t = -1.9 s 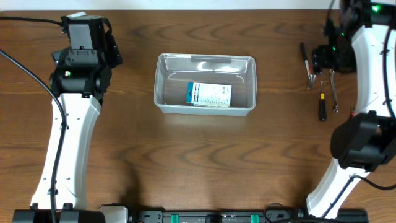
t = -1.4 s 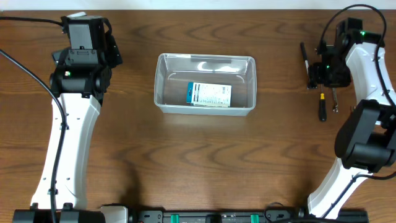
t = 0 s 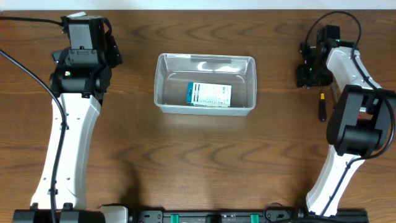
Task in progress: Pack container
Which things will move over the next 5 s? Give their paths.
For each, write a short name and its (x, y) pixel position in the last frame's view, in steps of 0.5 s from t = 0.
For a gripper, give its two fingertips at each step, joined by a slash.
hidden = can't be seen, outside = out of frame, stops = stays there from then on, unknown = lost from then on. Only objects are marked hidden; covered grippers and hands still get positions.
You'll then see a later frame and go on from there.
small black-handled hammer: (308, 67) (308, 67) (309, 42) (261, 22) (204, 53) (204, 80) (202, 92) (198, 94) (199, 90) stops
robot's right gripper: (297, 85)/(312, 84) (304, 86)/(308, 86) (313, 58)/(317, 58) (263, 45)/(266, 43) (226, 69)/(227, 66) (227, 95)/(228, 92) (223, 104)/(225, 98) (216, 102)/(223, 86) (222, 87)/(232, 72) (252, 57)/(272, 45) (316, 66)/(339, 65)

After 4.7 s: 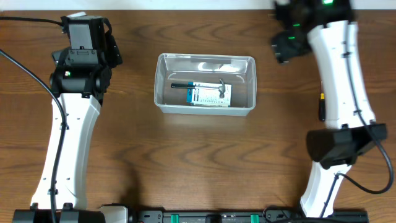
black and yellow screwdriver: (322, 102) (322, 102) (322, 102) (322, 102) (322, 102) (321, 102) (320, 102) (312, 110) (298, 123) (298, 131) (298, 135)
robot's right gripper: (281, 57)/(307, 48) (320, 78)/(343, 79) (311, 95)/(330, 96) (311, 99)/(329, 100) (315, 104)/(331, 106) (313, 110)/(325, 111) (317, 110)/(321, 111) (321, 101)/(322, 101) (309, 67)/(327, 65) (302, 106)/(318, 92) (301, 131)/(312, 116)

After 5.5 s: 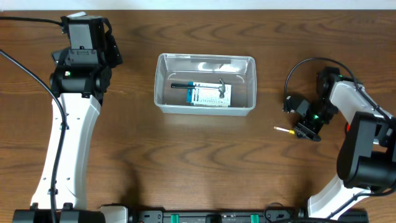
black and yellow screwdriver: (298, 133) (300, 124) (303, 119) (305, 115) (280, 88) (250, 57) (217, 60) (211, 71) (207, 81) stops
robot's right gripper: (297, 137)/(306, 124) (299, 129)/(307, 118) (302, 123)/(305, 119) (303, 117)/(306, 114) (306, 63)/(310, 60) (252, 46)/(256, 44) (215, 63)/(216, 59) (213, 82)/(215, 73) (220, 79)/(229, 62) (320, 60)/(345, 54) (339, 68)/(363, 68)

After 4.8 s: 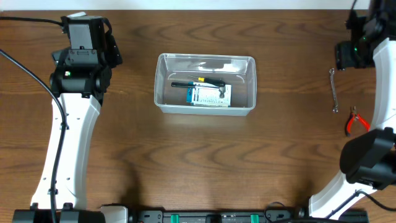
small silver wrench: (334, 90) (334, 90) (334, 90) (332, 90) (329, 91) (327, 63) (265, 35) (220, 62) (211, 83) hidden hidden
robot's right gripper: (340, 63)/(365, 61) (332, 72)/(354, 71) (321, 84)/(341, 84) (325, 86)/(335, 85) (329, 88)/(329, 88) (327, 56)/(327, 56) (250, 27)/(251, 27) (201, 68)/(201, 68) (206, 93)/(206, 92) (205, 102)/(210, 86) (277, 64)/(300, 53)

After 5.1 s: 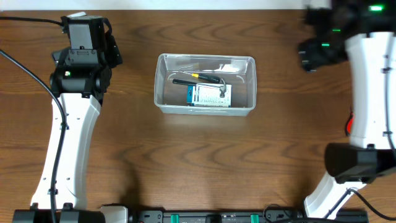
red-handled pliers: (358, 122) (358, 122) (358, 122) (358, 122) (358, 122) (357, 122) (357, 122) (355, 115) (333, 71) (254, 26) (208, 58)
robot's right gripper: (308, 64)/(336, 58) (346, 94)/(369, 100) (338, 123)/(357, 131) (349, 118)/(369, 125) (345, 123)/(363, 129) (343, 123)/(361, 130) (348, 125)/(356, 128) (349, 125)/(351, 126) (331, 60)/(333, 60) (239, 38)/(240, 36) (207, 66)/(208, 64)

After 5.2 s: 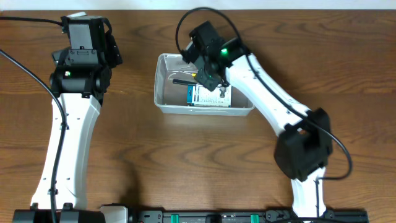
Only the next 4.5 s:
robot's right gripper: (208, 78)/(209, 77) (205, 87)/(211, 79) (211, 69)/(230, 54) (322, 11)/(367, 10) (323, 14)/(367, 14) (323, 14)/(367, 14) (353, 10)/outside outside (319, 116)/(361, 121) (300, 119)/(337, 121)

